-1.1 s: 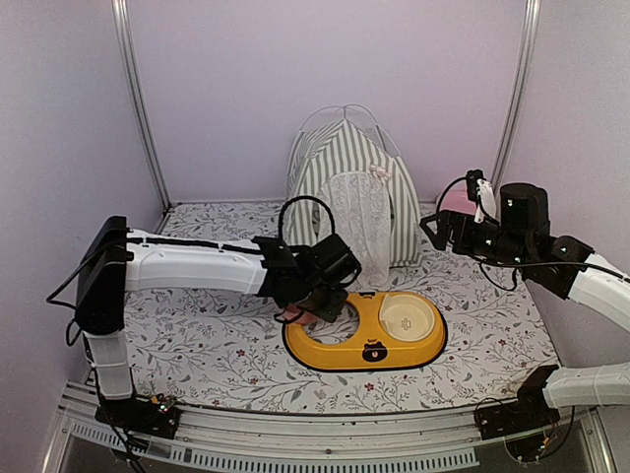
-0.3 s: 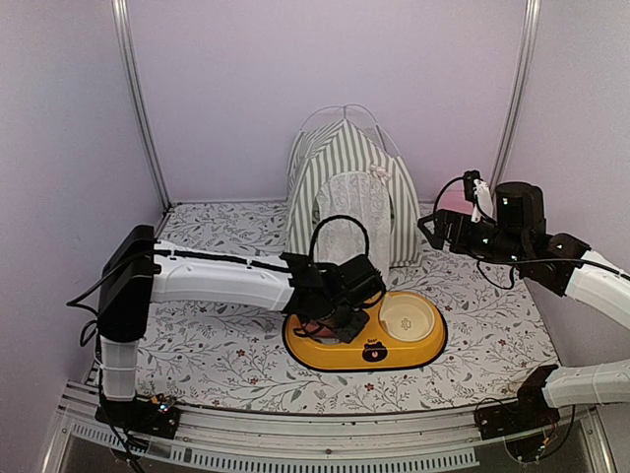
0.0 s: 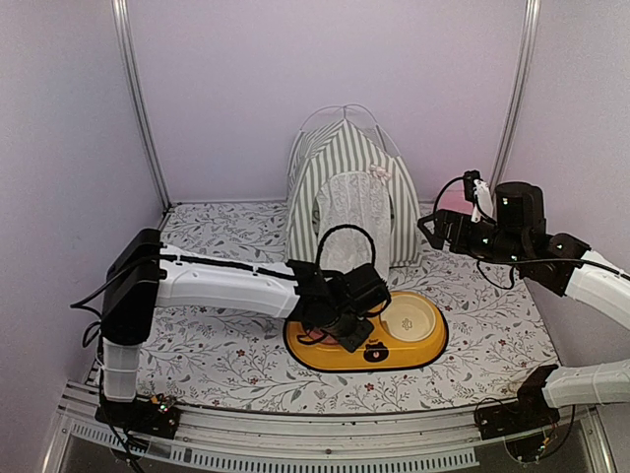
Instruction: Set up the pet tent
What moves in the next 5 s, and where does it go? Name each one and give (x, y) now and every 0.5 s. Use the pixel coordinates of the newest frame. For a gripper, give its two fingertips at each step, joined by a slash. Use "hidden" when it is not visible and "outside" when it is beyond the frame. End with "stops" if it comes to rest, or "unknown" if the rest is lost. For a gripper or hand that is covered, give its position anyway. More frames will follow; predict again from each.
robot's left gripper: (353, 330)/(356, 331) (349, 326)/(363, 338) (338, 296)/(360, 309) (290, 273)/(324, 283) (220, 249)/(249, 241) (163, 242)/(189, 229) (131, 251)/(161, 241) (124, 264)/(157, 257) (133, 244)/(168, 244) (143, 243)/(177, 245) (146, 239)/(179, 242)
robot's right gripper: (419, 223)/(451, 229) (420, 222)/(451, 229) (419, 226)/(450, 233) (428, 230)/(460, 239) (463, 218)/(495, 226) (484, 243)/(515, 250) (481, 245)/(513, 247) stops

